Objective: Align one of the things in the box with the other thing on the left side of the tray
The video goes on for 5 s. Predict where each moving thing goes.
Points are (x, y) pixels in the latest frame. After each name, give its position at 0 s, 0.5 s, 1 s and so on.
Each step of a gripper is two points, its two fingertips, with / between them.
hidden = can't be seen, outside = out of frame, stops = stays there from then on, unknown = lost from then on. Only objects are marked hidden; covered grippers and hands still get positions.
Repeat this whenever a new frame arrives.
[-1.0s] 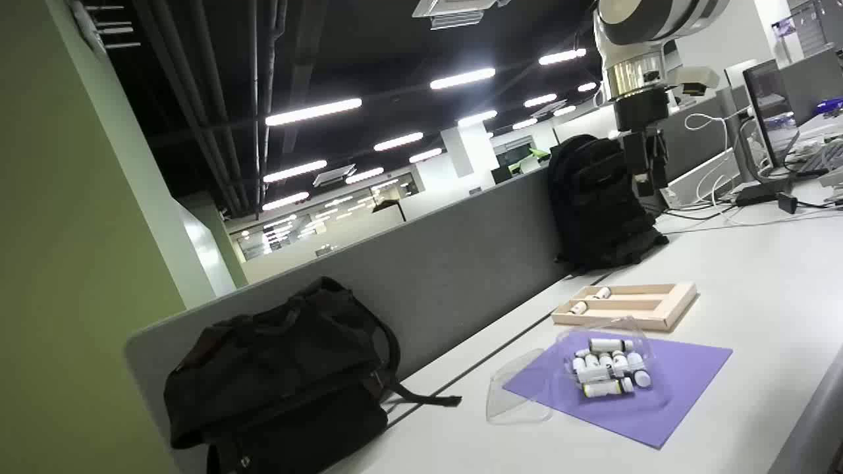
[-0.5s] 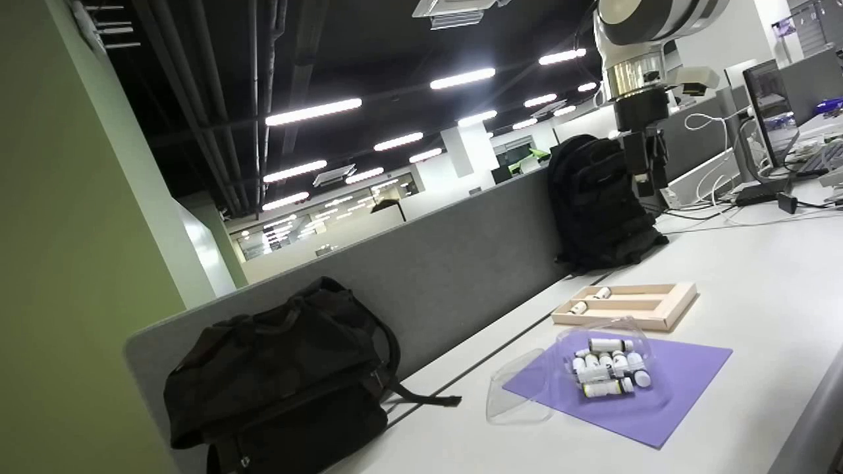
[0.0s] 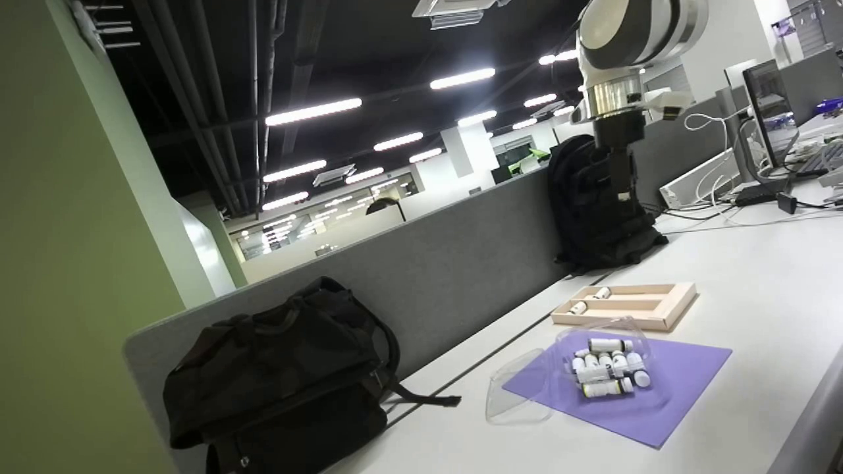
small white bottle: (610, 345) (610, 345) (610, 345) (610, 345) (611, 346) (614, 347) (610, 327) (603, 292) (610, 282) (619, 276) (624, 277)
gripper: (630, 206)/(627, 213) (583, 272)/(591, 283) (581, 281)/(589, 292) (600, 314)/(614, 327) (602, 346)/(615, 360) (597, 345)/(602, 352) (606, 334)/(607, 339) (592, 282)/(589, 285) (610, 273)/(604, 277) (614, 273)/(605, 274) (620, 277)/(610, 276)

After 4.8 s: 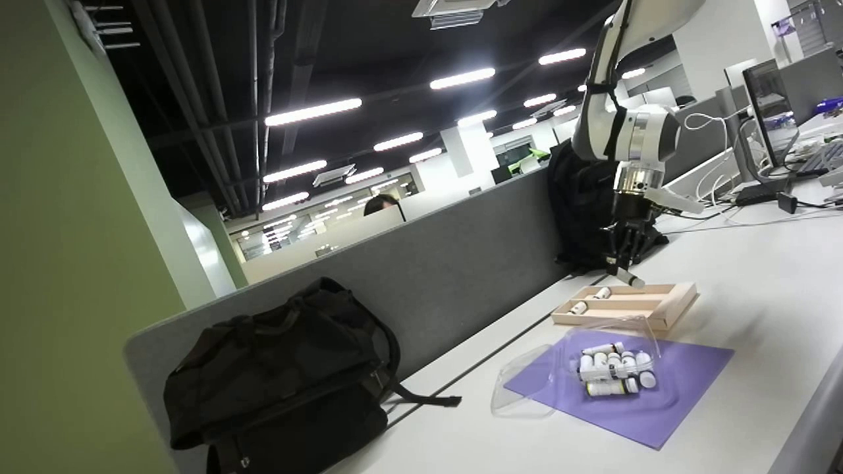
small white bottle: (626, 276) (621, 278) (622, 273) (624, 269) (627, 265) (634, 267) (635, 267) (628, 265) (614, 262) (597, 270) (594, 286)
gripper: (622, 275)/(612, 274) (618, 278)/(608, 276) (620, 268)/(609, 261) (625, 268)/(614, 260) (631, 269)/(618, 262) (645, 274)/(630, 269) (637, 271)/(622, 266) (636, 271)/(621, 266) (621, 267)/(606, 262) (604, 276)/(590, 272) (599, 292)/(585, 288)

